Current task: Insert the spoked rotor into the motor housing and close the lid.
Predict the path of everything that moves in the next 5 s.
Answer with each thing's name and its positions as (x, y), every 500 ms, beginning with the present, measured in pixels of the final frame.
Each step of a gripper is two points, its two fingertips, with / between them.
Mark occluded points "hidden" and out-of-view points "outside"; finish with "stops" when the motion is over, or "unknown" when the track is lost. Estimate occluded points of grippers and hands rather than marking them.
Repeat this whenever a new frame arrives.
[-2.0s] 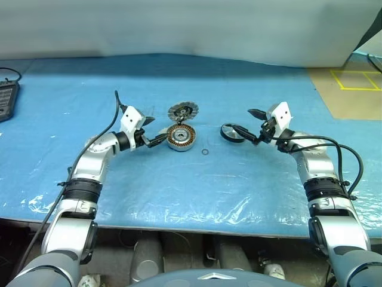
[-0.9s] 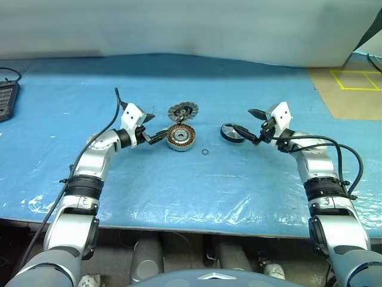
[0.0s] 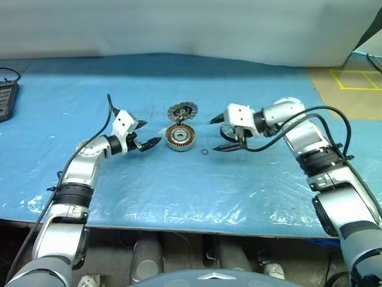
motor housing with copper coils: (181, 137) (181, 137) (176, 137) (175, 137) (168, 145) (158, 166) (154, 169) stops
round silver motor lid: (183, 111) (183, 111) (178, 111) (177, 111) (173, 118) (163, 136) (154, 144) stops
left gripper: (147, 122)/(162, 138) (146, 122)/(161, 137) (143, 126)/(158, 140) (137, 126)/(153, 139) (128, 123)/(146, 135) (127, 129)/(145, 142) (125, 127)/(142, 142) (127, 128)/(144, 143) (133, 129)/(147, 145) (124, 131)/(140, 146) (118, 129)/(135, 143)
right gripper: (209, 123)/(212, 149) (187, 131)/(193, 155) (175, 132)/(184, 157) (173, 129)/(177, 150) (167, 142)/(171, 160) (158, 161)/(163, 181) (151, 160)/(155, 189) (161, 148)/(161, 175) (190, 138)/(187, 158) (198, 130)/(186, 146) (199, 130)/(188, 147)

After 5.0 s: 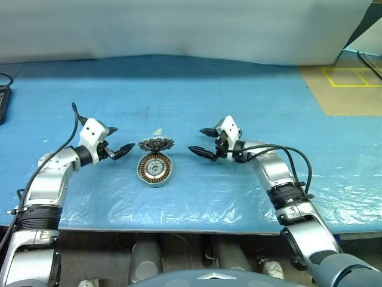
small dark washer ring: hidden hidden hidden (199, 152) (195, 155) (181, 162) (164, 163) (154, 163) stops
left gripper: (118, 129)/(135, 143) (120, 130)/(137, 146) (122, 132)/(138, 148) (124, 134)/(139, 151) (127, 140)/(141, 157) (130, 143)/(143, 161) (126, 142)/(139, 160) (122, 141)/(137, 158) stops
right gripper: (199, 130)/(188, 147) (200, 136)/(189, 153) (200, 141)/(190, 159) (200, 146)/(192, 160) (194, 150)/(190, 161) (179, 158)/(178, 166) (163, 159)/(162, 167) (153, 159)/(152, 167) (153, 161)/(152, 171) (152, 161)/(150, 176) (151, 161)/(150, 172)

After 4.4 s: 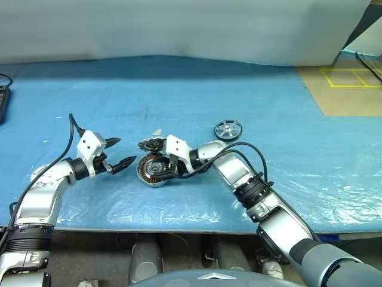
right gripper: (152, 161)/(150, 176) (151, 161)/(150, 173) (151, 160)/(150, 170) (150, 163)/(150, 165) (151, 165)/(151, 167) (152, 165)/(152, 167) (151, 158)/(151, 160) (151, 162)/(151, 165) (152, 164)/(152, 167) stops

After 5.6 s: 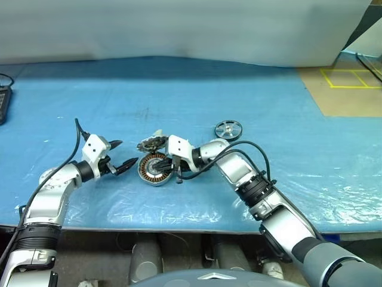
spoked rotor: (229, 130) (230, 131) (231, 131) (232, 131) (232, 131) (233, 133) (223, 142) (201, 157) (175, 162) (161, 158) (159, 158)
right gripper: (153, 166)/(153, 168) (184, 148)/(182, 153) (215, 130)/(211, 137) (238, 118)/(233, 127) (236, 126)/(231, 135) (237, 130)/(232, 139) (228, 139)/(225, 149) (206, 152)/(205, 164) (178, 156)/(180, 168) (166, 152)/(168, 163) (164, 151)/(166, 163)

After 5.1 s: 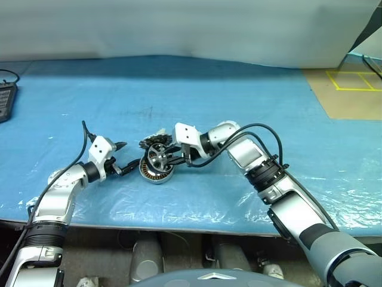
round silver motor lid: (156, 141) (158, 141) (156, 142) (156, 142) (156, 142) (157, 142) (155, 143) (154, 149) (156, 160) (157, 166) (158, 165)
spoked rotor: (159, 158) (159, 161) (156, 164) (156, 165) (157, 165) (156, 166) (155, 167) (154, 167) (155, 166) hidden (156, 168)
right gripper: (164, 151)/(166, 163) (164, 153)/(165, 166) (161, 153)/(164, 169) (156, 158)/(156, 161) (157, 158)/(157, 160) (164, 155)/(164, 158) (174, 136)/(174, 138) (159, 133)/(159, 136) (153, 160)/(153, 163) (156, 162)/(156, 165) (155, 146)/(152, 157)

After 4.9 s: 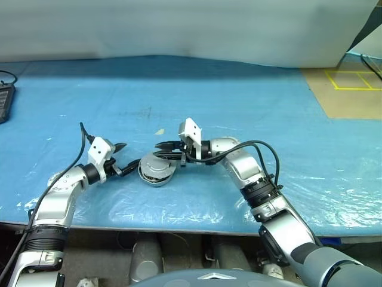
left gripper: (127, 144)/(141, 159) (127, 143)/(142, 159) (126, 146)/(141, 161) (122, 145)/(138, 160) (122, 146)/(138, 160) (122, 146)/(138, 161) (116, 150)/(131, 166) (117, 150)/(132, 165) (123, 149)/(135, 161) (137, 154)/(140, 158) (141, 157)/(142, 158)
right gripper: (155, 146)/(153, 154) (157, 147)/(150, 169) (156, 152)/(151, 175) (155, 153)/(150, 173) (152, 152)/(146, 172) (152, 151)/(145, 171) (150, 149)/(143, 168) stops

